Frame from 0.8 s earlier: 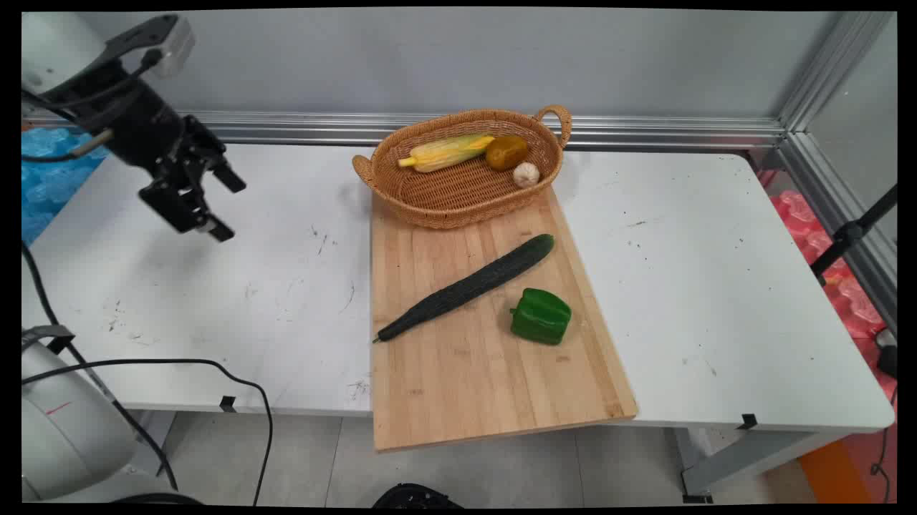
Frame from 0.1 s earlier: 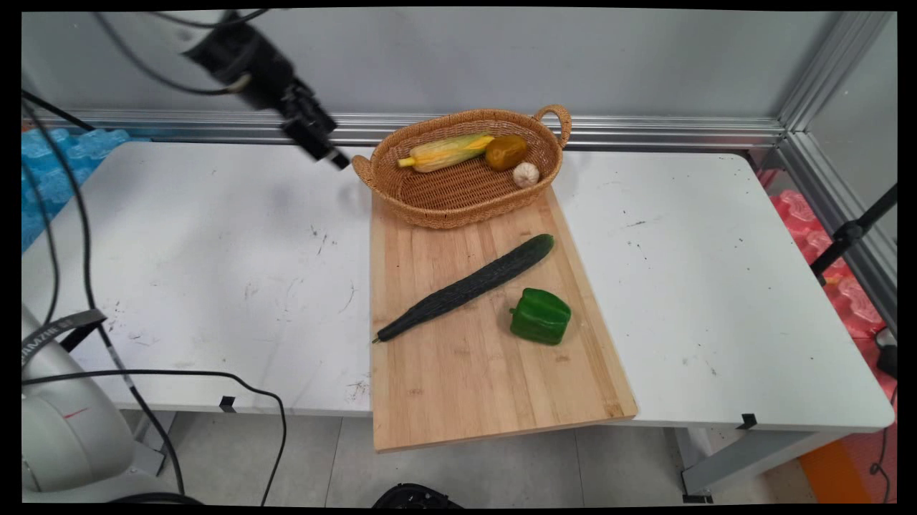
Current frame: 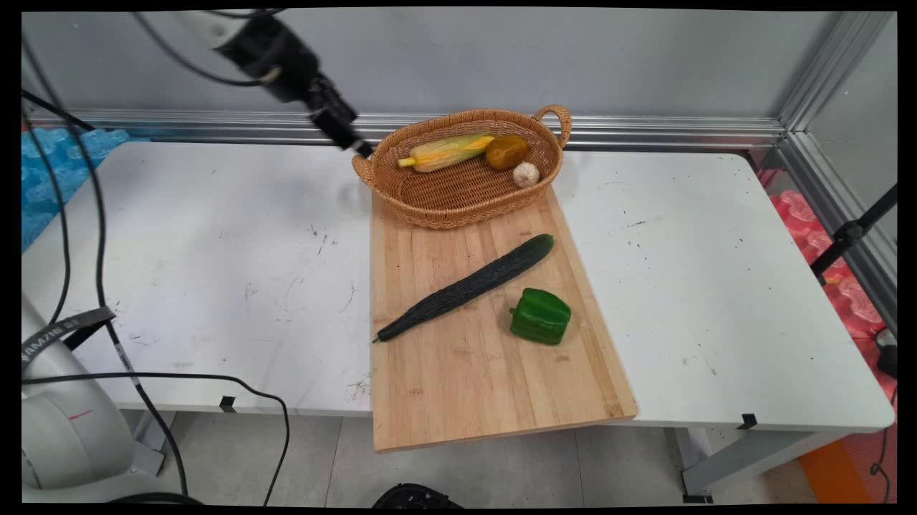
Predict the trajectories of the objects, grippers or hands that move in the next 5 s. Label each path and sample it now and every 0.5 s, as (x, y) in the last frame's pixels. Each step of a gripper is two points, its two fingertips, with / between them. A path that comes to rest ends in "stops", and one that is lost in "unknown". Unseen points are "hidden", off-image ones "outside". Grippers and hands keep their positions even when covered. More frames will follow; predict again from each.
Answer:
brown potato: (506, 152) (506, 152) (506, 152) (506, 152) (506, 152) (506, 152) (503, 142) (495, 117) (481, 123) (453, 164) (438, 223)
black robot gripper: (368, 154)/(355, 134) (430, 143)/(418, 125) (486, 134)/(476, 118) (511, 142)/(501, 126) (520, 150)/(509, 133) (524, 158)/(513, 141) (521, 147)/(510, 132) (514, 125)/(503, 108) (502, 135)/(490, 114) (474, 180)/(468, 152) (458, 243)/(457, 205)

